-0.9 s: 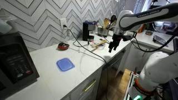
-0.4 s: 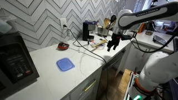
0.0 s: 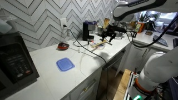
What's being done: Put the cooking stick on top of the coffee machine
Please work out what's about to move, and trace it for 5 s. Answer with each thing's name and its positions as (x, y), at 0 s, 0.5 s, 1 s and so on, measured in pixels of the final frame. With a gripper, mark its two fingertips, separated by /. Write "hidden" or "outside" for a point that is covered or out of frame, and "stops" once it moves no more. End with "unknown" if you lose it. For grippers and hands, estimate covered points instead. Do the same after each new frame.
wooden cooking spatula: (99, 44) (99, 44) (99, 44) (99, 44) (99, 43) (99, 32) (99, 22) (99, 17) (99, 14) (93, 13) (88, 13)
gripper: (110, 42)/(103, 42) (107, 41)/(100, 40) (106, 44)/(99, 42) (103, 45)/(99, 42) (100, 45)/(99, 44) (99, 40)/(98, 39) (99, 26)/(98, 24) (100, 15)/(99, 13) (100, 15)/(99, 14) (96, 14)/(95, 12) (89, 14)/(88, 13)

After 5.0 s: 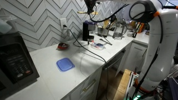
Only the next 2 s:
wooden cooking spatula: (88, 13) (89, 15) (90, 16) (90, 19) (90, 21)
gripper: (89, 14)/(88, 13) (89, 15)/(88, 13) (91, 18)/(90, 17) (91, 20)/(90, 19) (91, 22)/(91, 19)

